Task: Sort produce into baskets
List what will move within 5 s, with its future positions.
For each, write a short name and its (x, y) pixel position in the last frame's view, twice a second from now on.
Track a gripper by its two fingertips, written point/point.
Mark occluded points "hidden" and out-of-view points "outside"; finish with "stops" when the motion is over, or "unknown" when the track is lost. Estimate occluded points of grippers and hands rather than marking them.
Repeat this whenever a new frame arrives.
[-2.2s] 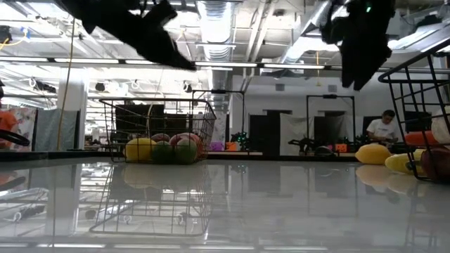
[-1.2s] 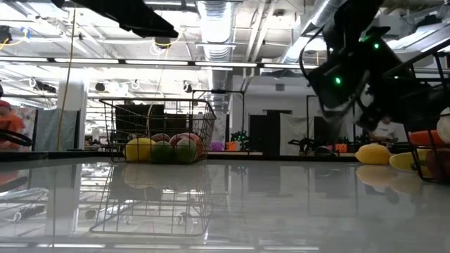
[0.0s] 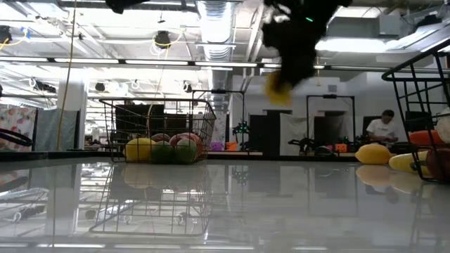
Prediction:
round yellow fruit: (279, 89) (188, 61) (170, 131) (174, 133) stops
robot's left gripper: outside outside outside outside outside outside (139, 1)/outside (139, 0)/outside stops
robot's right gripper: (280, 95)/(285, 101) (182, 60)/(191, 68) (199, 88)/(209, 96) (305, 107)/(317, 105) (335, 129)/(349, 124) (402, 133)/(416, 125) (426, 140)/(438, 130) (438, 151)/(447, 138) (446, 160)/(440, 149) outside/(445, 154) (370, 130)/(375, 130)

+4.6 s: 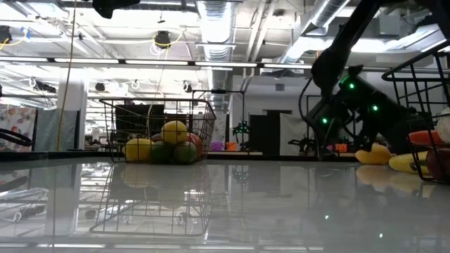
red apple: hidden (337, 112) (264, 112) (191, 112) (188, 133) (186, 143) stops
yellow corn cob: (415, 163) (415, 163) (415, 163) (415, 163) (415, 163) (415, 163) (415, 163) (415, 164) (414, 164) (390, 143) (378, 84)
robot's left gripper: (139, 0)/outside outside outside outside outside outside outside stops
robot's right gripper: outside/(445, 149) (331, 117)/(340, 122) (190, 46)/(203, 60) (182, 81)/(197, 96) (281, 99)/(299, 93) (330, 135)/(346, 122) (376, 135)/(384, 129) (404, 152)/(406, 148) (417, 174)/(415, 169) (386, 158)/(387, 157) (328, 90)/(330, 92)

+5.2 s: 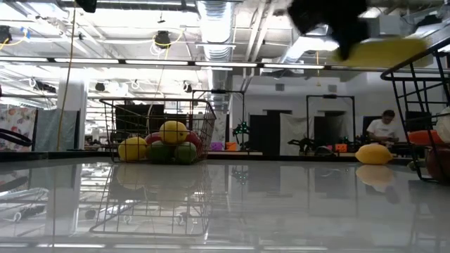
yellow corn cob: (380, 54) (441, 46) (446, 120) stops
orange-yellow lemon: (373, 154) (373, 154) (373, 154) (373, 154) (373, 154) (373, 154) (374, 154) (377, 155) (374, 155) (359, 145) (281, 84)
robot's right gripper: (340, 65)/(345, 72) outside (364, 73)/(375, 70) (348, 123)/(363, 122) (351, 141)/(374, 136) (353, 148)/(375, 137) (352, 150)/(374, 141) (351, 164)/(374, 159) (359, 168)/(381, 162) (341, 156)/(356, 157) (262, 86)/(273, 102)

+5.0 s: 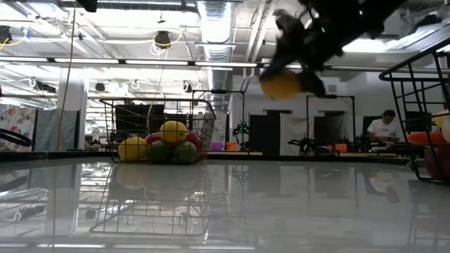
orange-yellow lemon: (281, 84) (214, 70) (165, 109) (145, 128) stops
robot's left gripper: outside outside outside outside outside outside outside outside (126, 42)/(121, 27) (124, 56)/(121, 42) (121, 57)/(116, 44)
robot's right gripper: (262, 86)/(273, 102) (193, 50)/(204, 67) (158, 70)/(177, 81) (177, 66)/(196, 77) (218, 66)/(239, 73) (282, 61)/(295, 76) (313, 74)/(323, 90) (325, 66)/(330, 82) (327, 63)/(331, 79) (336, 49)/(330, 69) (356, 47)/(347, 68)

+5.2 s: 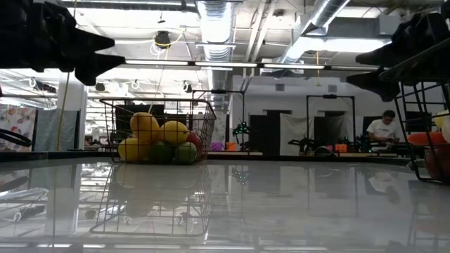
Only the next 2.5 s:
robot's left gripper: (124, 60)/(115, 45) (123, 73)/(115, 55) stops

